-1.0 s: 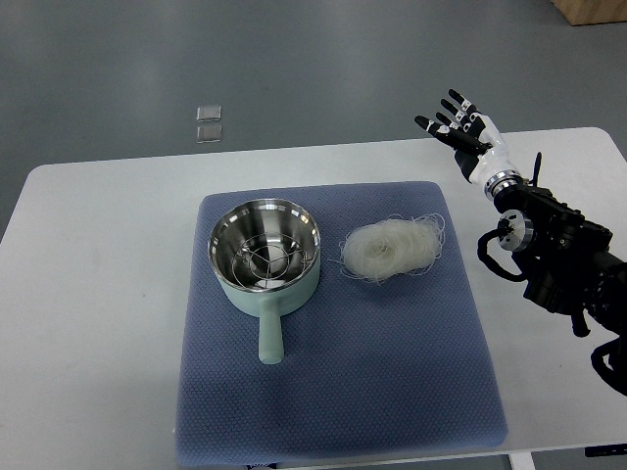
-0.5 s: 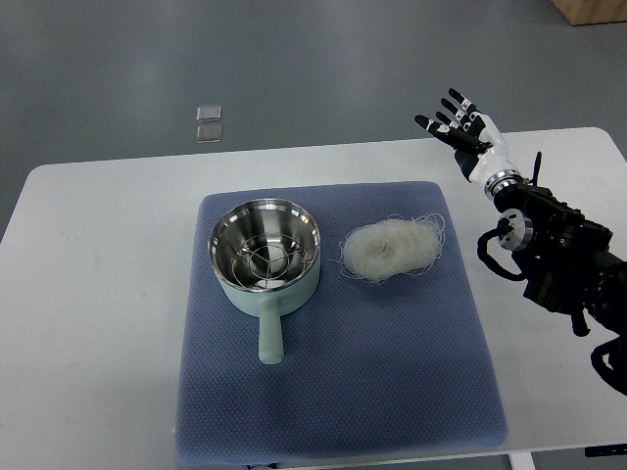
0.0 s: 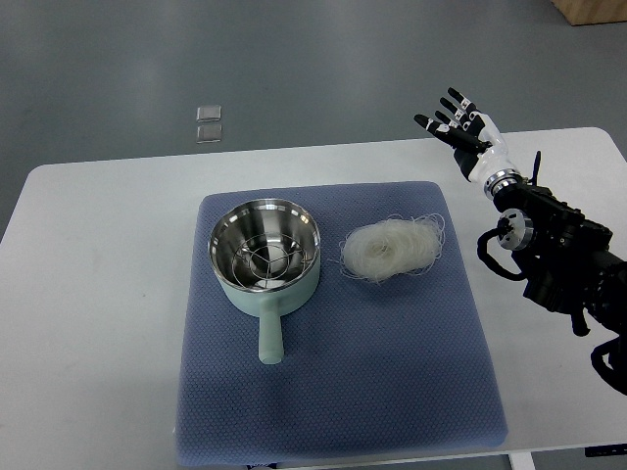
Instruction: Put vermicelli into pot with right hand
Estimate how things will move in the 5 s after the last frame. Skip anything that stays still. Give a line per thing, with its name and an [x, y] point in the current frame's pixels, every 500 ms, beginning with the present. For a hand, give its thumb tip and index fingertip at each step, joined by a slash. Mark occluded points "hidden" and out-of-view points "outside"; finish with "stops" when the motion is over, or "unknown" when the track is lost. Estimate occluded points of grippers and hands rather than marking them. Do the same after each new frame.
white vermicelli bundle: [391, 248] [391, 248] [391, 248] [391, 248] [391, 248] [391, 248] [391, 248] [390, 248] [389, 249] [389, 234] [385, 174]
right robot hand: [415, 117]/[436, 113] [403, 120]/[422, 116] [403, 129]/[403, 87] [406, 155]/[378, 84] [434, 247]/[367, 198] [435, 263]/[375, 214] [424, 271]/[367, 222] [418, 264]/[373, 223] [413, 254]/[381, 222] [411, 232]/[385, 205] [407, 172]/[382, 142]

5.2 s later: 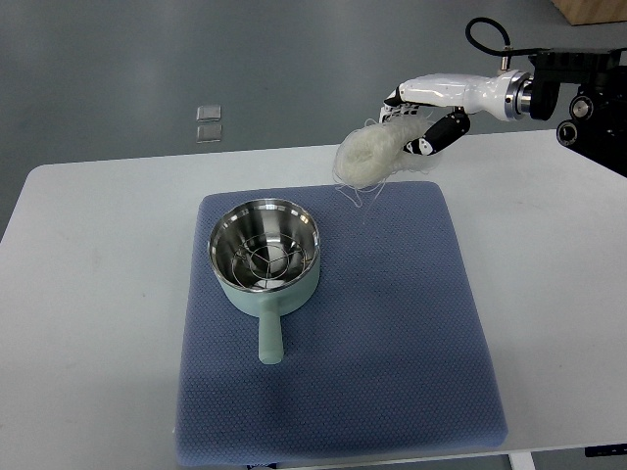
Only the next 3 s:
white vermicelli bundle: [383, 151] [331, 182] [279, 213] [275, 225] [282, 231] stops
right robot hand: [406, 148]/[381, 117] [352, 178]/[325, 149] [298, 208]/[268, 180] [293, 220]/[248, 180] [308, 214]/[258, 164] [351, 147]/[344, 112] [376, 107]/[396, 81]

